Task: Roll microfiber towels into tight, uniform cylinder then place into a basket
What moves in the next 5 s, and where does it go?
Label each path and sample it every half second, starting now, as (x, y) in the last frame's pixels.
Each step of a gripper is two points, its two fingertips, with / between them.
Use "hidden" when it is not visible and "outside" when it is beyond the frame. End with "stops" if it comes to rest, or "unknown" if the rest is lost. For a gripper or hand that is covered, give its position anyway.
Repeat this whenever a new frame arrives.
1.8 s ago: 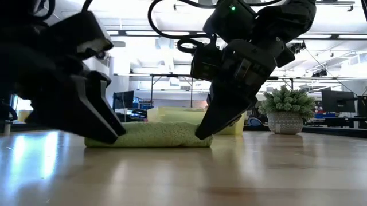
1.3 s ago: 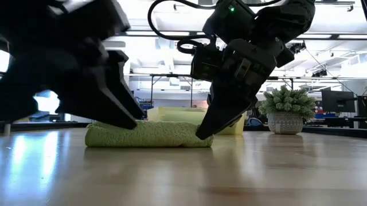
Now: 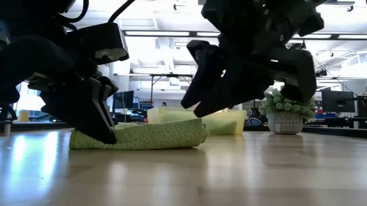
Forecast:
green microfiber towel: (139, 136) (140, 136) (140, 135) (139, 136) (137, 137) (135, 137) (133, 135) (137, 131) (146, 128) (147, 133) (149, 138)
robot's left gripper: (106, 150)/(105, 150) (109, 149)/(108, 149) (108, 148)/(107, 148) (109, 147)/(108, 148) (109, 147)/(108, 147) (110, 146)/(109, 147) (114, 134)/(112, 135) (110, 92)/(104, 90) (130, 72)/(129, 67) (115, 135)/(107, 141) (110, 146)/(104, 151)
robot's right gripper: (196, 113)/(185, 106) (186, 129)/(178, 119) (194, 119)/(189, 110) (217, 135)/(205, 128) (191, 130)/(181, 119) (182, 147)/(174, 135) (184, 155)/(182, 152) (191, 161)/(190, 161) (211, 149)/(211, 150) (208, 152)/(208, 153) (214, 138)/(209, 143)

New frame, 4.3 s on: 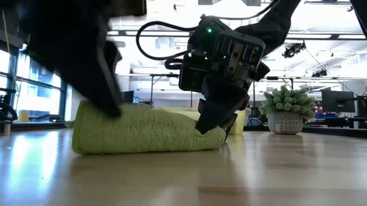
green microfiber towel: (146, 129) (147, 138) (150, 137) (148, 135) (146, 133) (146, 131) (152, 130) (158, 131) (159, 133) (165, 135) (181, 134)
robot's left gripper: (127, 99)/(121, 97) (111, 144)/(105, 150) (110, 146)/(106, 151) (113, 146)/(110, 151) (114, 146)/(111, 151) (101, 119)/(98, 121) (99, 93)/(95, 94) (129, 96)/(127, 97) (132, 97)/(130, 97) (125, 133)/(119, 140) (130, 151)/(129, 152)
robot's right gripper: (210, 150)/(210, 151) (209, 154)/(209, 155) (228, 107)/(215, 113) (220, 110)/(200, 102) (208, 147)/(192, 136) (206, 148)/(200, 145) (212, 147)/(211, 147) (213, 145)/(212, 145) (212, 145)/(211, 145) (212, 145)/(211, 145) (239, 126)/(230, 129)

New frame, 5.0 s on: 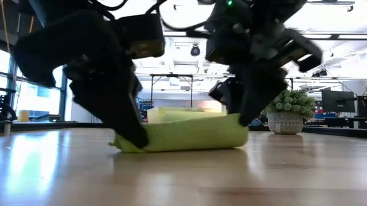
green microfiber towel: (181, 134) (193, 134) (194, 136) (184, 134) (175, 131) (173, 125) (183, 138) (178, 135) (177, 135) (175, 136) (170, 136)
robot's left gripper: (130, 151)/(129, 152) (144, 156)/(144, 155) (151, 154)/(152, 151) (153, 153)/(154, 150) (124, 117)/(122, 110) (135, 70)/(133, 64) (144, 132)/(142, 134) (126, 148)/(121, 152) (123, 150)/(117, 155) (124, 150)/(119, 155) (125, 148)/(118, 153)
robot's right gripper: (239, 126)/(230, 129) (248, 104)/(236, 100) (249, 120)/(235, 113) (239, 142)/(229, 133) (232, 155)/(229, 152) (238, 159)/(238, 159) (241, 148)/(240, 149) (242, 115)/(228, 121) (221, 94)/(205, 89) (194, 127)/(181, 119) (186, 147)/(177, 136)

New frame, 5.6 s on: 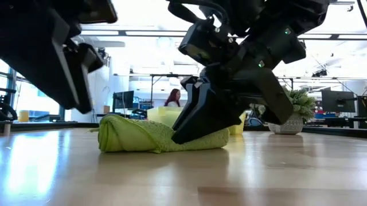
green microfiber towel: (163, 134) (186, 129) (189, 95) (189, 90) (189, 89) (189, 89) (185, 89) (196, 88) (192, 93) (197, 105) (202, 118)
translucent yellow basket: (196, 121) (196, 121) (196, 121) (196, 121) (196, 121) (196, 121) (196, 121) (196, 121) (196, 121) (200, 121) (204, 121)
robot's left gripper: (88, 102)/(74, 97) (72, 67)/(55, 51) (152, 50)/(156, 51) (174, 56)/(177, 57) (140, 80)/(141, 82) (170, 52)/(171, 53) (140, 83)/(141, 85) (136, 81)/(137, 82) (137, 72)/(138, 73) stops
robot's right gripper: (183, 161)/(181, 158) (188, 133)/(188, 133) (192, 91)/(192, 91) (190, 82)/(190, 82) (190, 79)/(190, 79) (190, 80)/(190, 80) (189, 79)/(189, 79) (198, 80)/(198, 80) (196, 84)/(196, 84) (193, 104)/(193, 104) (197, 112)/(197, 112)

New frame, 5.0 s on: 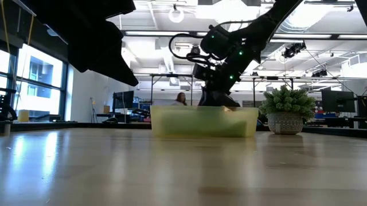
robot's left gripper: (137, 75)/(138, 76) (136, 76)/(137, 77) (136, 76)/(137, 78) (141, 49)/(143, 49) (100, 15)/(100, 13) (93, 34)/(94, 32) (101, 56)/(101, 53) (105, 64)/(105, 61) (106, 72)/(107, 70) (106, 67)/(107, 64) (104, 37)/(103, 33)
robot's right gripper: (197, 113)/(197, 113) (197, 108)/(197, 108) (200, 113)/(199, 111) (217, 73)/(215, 75) (258, 60)/(251, 69) (286, 72)/(277, 84) (289, 59)/(278, 69) (290, 56)/(278, 67) (289, 61)/(278, 72) (296, 78)/(285, 87) (294, 48)/(285, 59)

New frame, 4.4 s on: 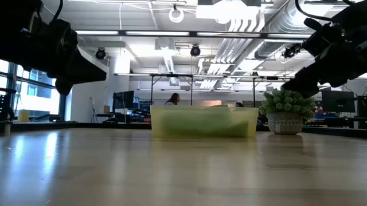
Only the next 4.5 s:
robot's left gripper: (106, 72)/(106, 69) (105, 42)/(105, 38) (101, 28)/(101, 24) (91, 28)/(91, 25) (86, 34)/(87, 31) stops
robot's right gripper: (294, 76)/(283, 85) (297, 56)/(286, 67) (281, 52)/(278, 61) (277, 62)/(278, 69) (281, 68)/(286, 74) (285, 71)/(291, 76) stops

